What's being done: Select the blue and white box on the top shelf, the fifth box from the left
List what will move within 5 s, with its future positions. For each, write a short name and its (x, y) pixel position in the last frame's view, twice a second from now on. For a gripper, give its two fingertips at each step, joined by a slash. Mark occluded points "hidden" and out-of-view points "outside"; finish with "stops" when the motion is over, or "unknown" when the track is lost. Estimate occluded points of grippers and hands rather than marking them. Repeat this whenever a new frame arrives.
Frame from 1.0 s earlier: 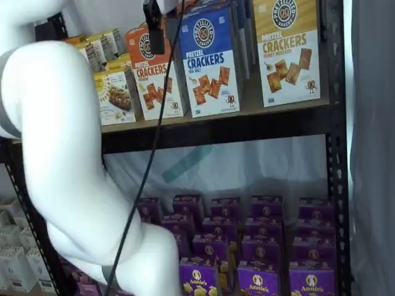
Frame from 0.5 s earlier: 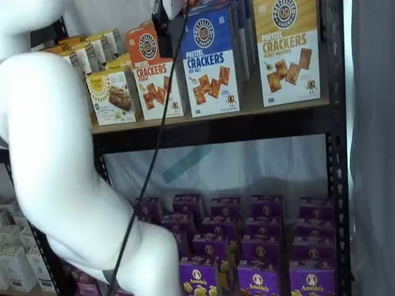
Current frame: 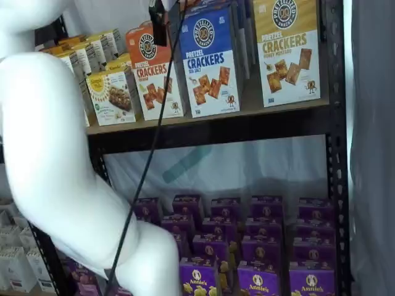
black two-finger gripper: (160, 46)/(174, 33) (161, 31)/(175, 22) (171, 31)/(183, 21) (180, 31)/(191, 20) (189, 31)/(198, 20) (193, 36)/(201, 26) (193, 37)/(201, 28) (195, 39)/(201, 30) (195, 39)/(200, 33) stops

